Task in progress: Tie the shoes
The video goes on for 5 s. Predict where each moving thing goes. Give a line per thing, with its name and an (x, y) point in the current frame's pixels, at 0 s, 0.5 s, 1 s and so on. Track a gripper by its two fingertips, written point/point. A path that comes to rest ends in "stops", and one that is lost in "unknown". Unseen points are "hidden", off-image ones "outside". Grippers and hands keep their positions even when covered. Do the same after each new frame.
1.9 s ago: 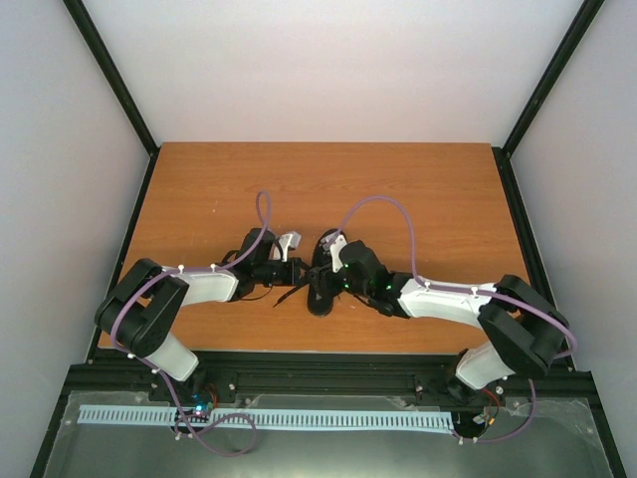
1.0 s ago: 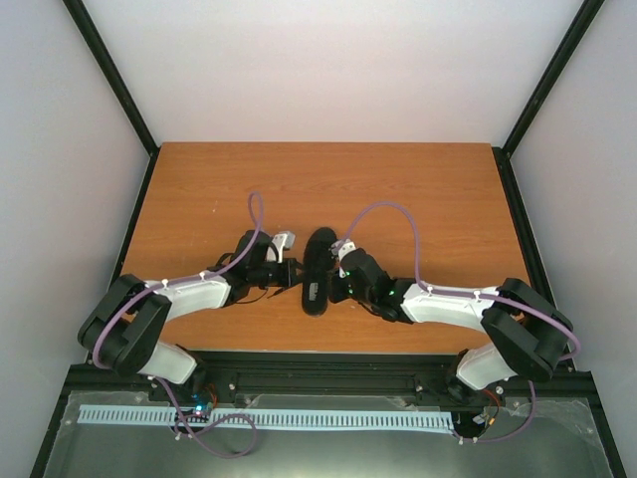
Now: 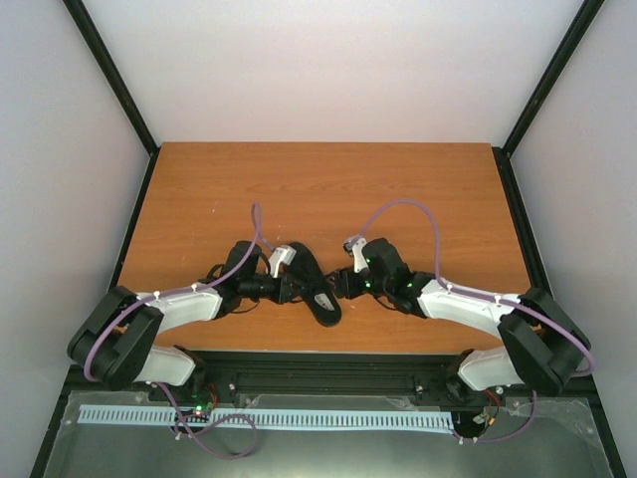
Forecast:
black lace-up shoe: (312, 283) (321, 289) (329, 297) stops
robot's left gripper: (308, 288)/(309, 288) (311, 291)/(311, 291) (321, 295)/(321, 296) (323, 298)/(323, 298) (323, 296)/(323, 296) (323, 296)/(324, 297) (312, 283)/(318, 287) (312, 289)/(316, 291) (314, 291)/(318, 294) stops
robot's right gripper: (324, 279)/(342, 273) (331, 316)/(345, 312) (318, 321)/(333, 313) (346, 291)/(363, 285) (333, 295)/(345, 288) (332, 295)/(334, 294) (328, 299)/(329, 298) stops

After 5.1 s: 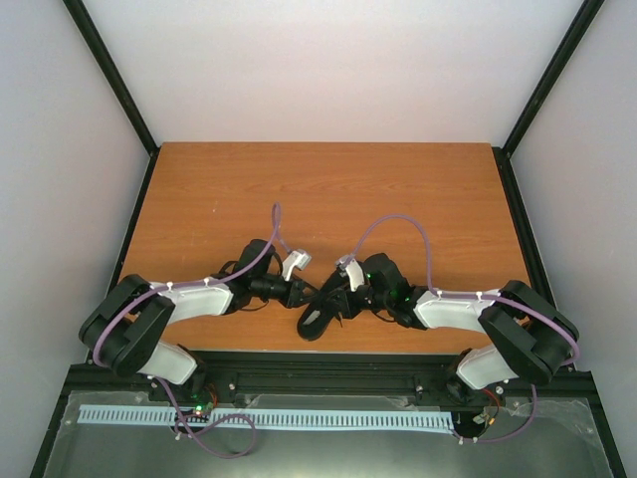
robot's left gripper: (319, 293)/(322, 296) (319, 296)/(323, 298) (322, 296)/(322, 296) (317, 292)/(317, 292) (316, 292)/(316, 292) (315, 291)/(315, 291) (311, 289)/(311, 289) (307, 287)/(307, 287) (307, 288)/(308, 288) (302, 281)/(311, 285) (305, 286)/(311, 289)
robot's right gripper: (323, 299)/(324, 299) (323, 298)/(323, 298) (323, 298)/(324, 298) (323, 295)/(331, 290) (315, 307)/(331, 297) (319, 302)/(320, 301) (328, 301)/(329, 301) (335, 309)/(336, 309) (332, 307)/(333, 307) stops

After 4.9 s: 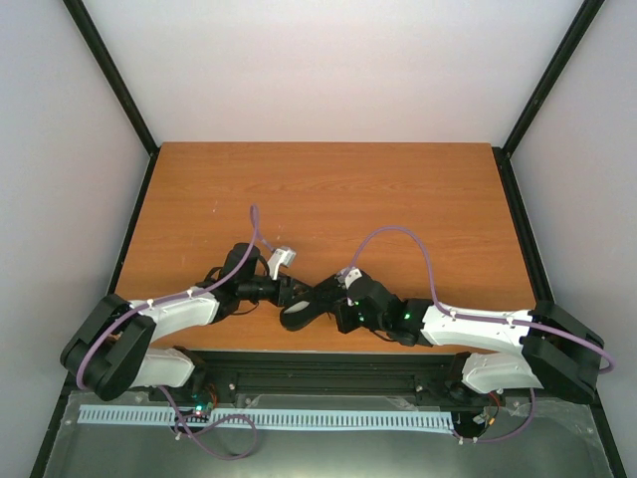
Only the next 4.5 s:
robot's left gripper: (305, 286)/(312, 289) (305, 289)/(306, 290) (299, 285)/(299, 285) (296, 276)/(296, 276) (294, 274)/(294, 274) (293, 274)/(293, 274) (292, 273)/(292, 273) (290, 272)/(295, 272) (272, 243)/(300, 248) (261, 251)/(289, 247)
robot's right gripper: (331, 306)/(332, 306) (329, 292)/(330, 291) (334, 284)/(335, 284) (342, 279)/(343, 279) (349, 280)/(350, 280) (352, 280)/(352, 280) (352, 280)/(353, 280) (350, 281)/(355, 281) (342, 269)/(370, 263) (354, 266)/(384, 264)

